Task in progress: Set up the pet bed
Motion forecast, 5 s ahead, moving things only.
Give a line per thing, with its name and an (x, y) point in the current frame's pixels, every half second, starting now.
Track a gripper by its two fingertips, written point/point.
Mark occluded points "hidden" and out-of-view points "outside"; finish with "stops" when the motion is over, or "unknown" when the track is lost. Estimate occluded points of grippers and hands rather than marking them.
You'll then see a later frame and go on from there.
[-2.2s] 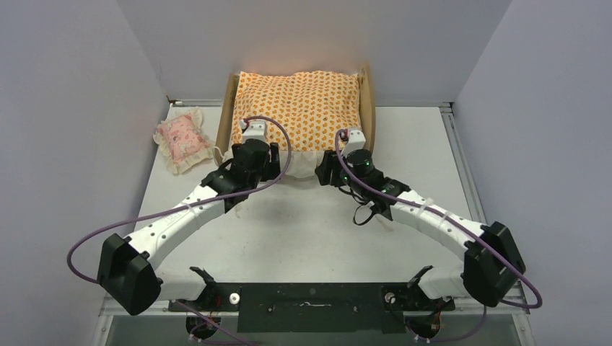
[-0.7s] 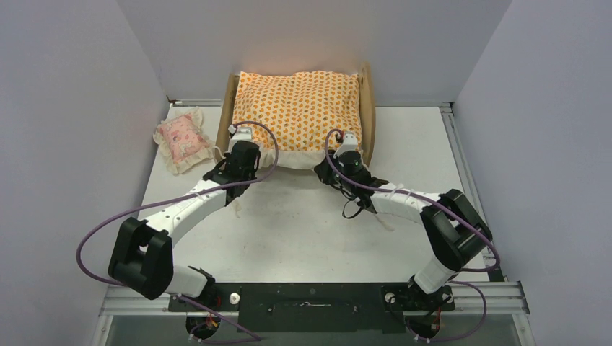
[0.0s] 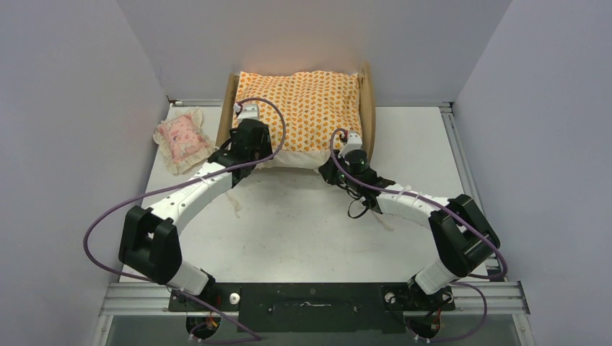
wooden pet bed frame: (297, 122) (297, 122) (297, 122) (297, 122) (297, 122) (297, 122) (302, 134) (313, 159) (319, 176) stops
orange patterned mattress with white ruffle: (296, 119) (296, 119) (296, 123) (295, 124) (295, 124) (295, 124) (301, 135) (310, 161) (316, 178) stops
robot's left gripper: (249, 150)/(265, 148) (254, 156)/(256, 156) (250, 178)/(258, 177) (227, 155)/(248, 151) (201, 140)/(223, 134) (211, 123)/(230, 121) (221, 138)/(223, 138) (231, 185)/(234, 185) (225, 170)/(242, 165) (240, 118)/(253, 115) (242, 123)/(248, 122)
robot's right gripper: (320, 169)/(322, 169) (322, 169)/(324, 169) (324, 172)/(326, 172) (338, 157)/(350, 155) (349, 156)/(363, 154) (368, 120)/(391, 121) (369, 133)/(374, 133) (394, 170)/(400, 170) (402, 161)/(424, 162) (371, 140)/(392, 137) (358, 151)/(378, 146)

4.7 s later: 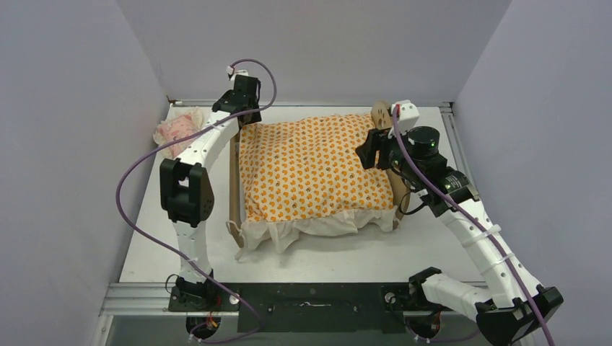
small pink frilled pillow: (184, 140) (184, 140) (184, 140) (186, 140) (188, 140) (191, 126) (219, 114) (257, 131) (287, 131) (337, 138) (360, 151)
robot's left gripper: (241, 120)/(252, 118) (242, 123)/(244, 122) (225, 124)/(227, 123) (182, 121)/(199, 113) (184, 153)/(195, 147) (190, 140)/(192, 139) (214, 126)/(215, 125) (257, 146)/(257, 145) (251, 156)/(258, 148) (217, 158)/(232, 150) (217, 159)/(234, 151)
robot's right gripper: (358, 149)/(378, 144) (358, 151)/(378, 147) (354, 156)/(374, 151) (351, 159)/(372, 153) (349, 161)/(372, 155) (341, 160)/(363, 153) (294, 156)/(314, 150) (260, 148)/(283, 143) (280, 144)/(283, 144) (356, 132)/(359, 133) (366, 163)/(380, 164)

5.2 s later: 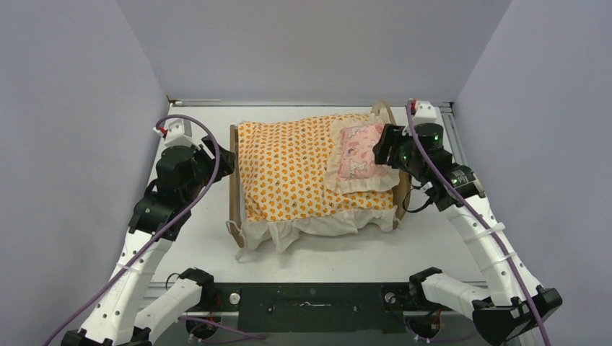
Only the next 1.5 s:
robot's left gripper: (215, 161)/(233, 154) (208, 166)/(228, 160) (199, 172)/(221, 166) (155, 184)/(191, 174)
robot's right gripper: (375, 148)/(396, 148) (356, 139)/(380, 138) (353, 135)/(376, 132) (399, 134)/(437, 134)

